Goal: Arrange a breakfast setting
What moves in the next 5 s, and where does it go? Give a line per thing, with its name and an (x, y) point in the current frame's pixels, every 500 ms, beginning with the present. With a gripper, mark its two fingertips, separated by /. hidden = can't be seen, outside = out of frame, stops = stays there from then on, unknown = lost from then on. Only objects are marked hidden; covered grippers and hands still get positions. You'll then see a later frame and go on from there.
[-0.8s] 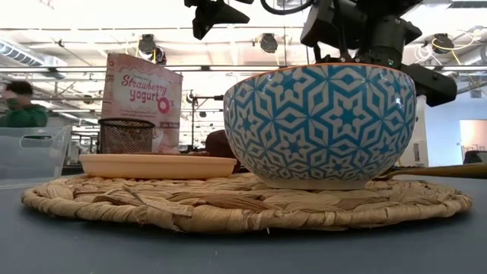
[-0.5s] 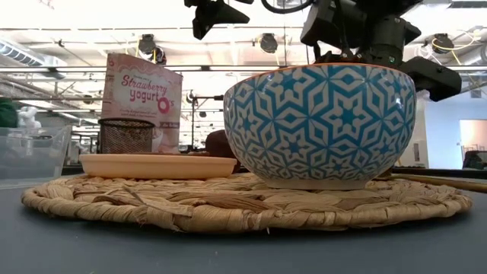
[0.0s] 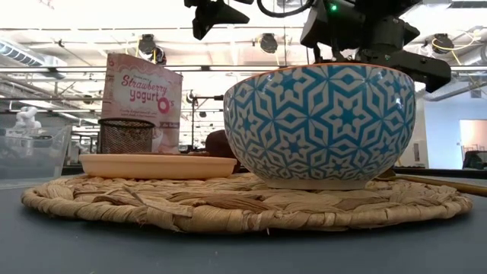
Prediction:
robot's left gripper: (247, 21)/(251, 2) (246, 23)/(250, 5) (246, 22)/(250, 4) (247, 17)/outside (247, 14)/outside (247, 14)/outside outside outside (139, 9)/outside (128, 34)/(118, 21) (124, 43)/(114, 30)
robot's right gripper: (365, 172)/(362, 173) (364, 172)/(363, 173) (363, 172)/(363, 173) (362, 173)/(363, 174) (361, 171)/(364, 177) (350, 142)/(353, 151) (344, 63)/(343, 79) outside/(356, 12) outside outside outside

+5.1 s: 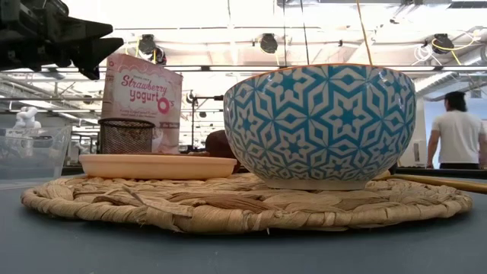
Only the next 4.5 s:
robot's left gripper: (124, 42)/(114, 29) (120, 33)/(109, 20) (118, 28)/(107, 14) (117, 25)/(106, 10) (117, 25)/(106, 11) (117, 25)/(106, 10) (121, 47)/(110, 37) (121, 54)/(110, 44) stops
robot's right gripper: outside outside outside (385, 41)/(385, 41) (375, 69)/(375, 69) (375, 80)/(375, 80) stops

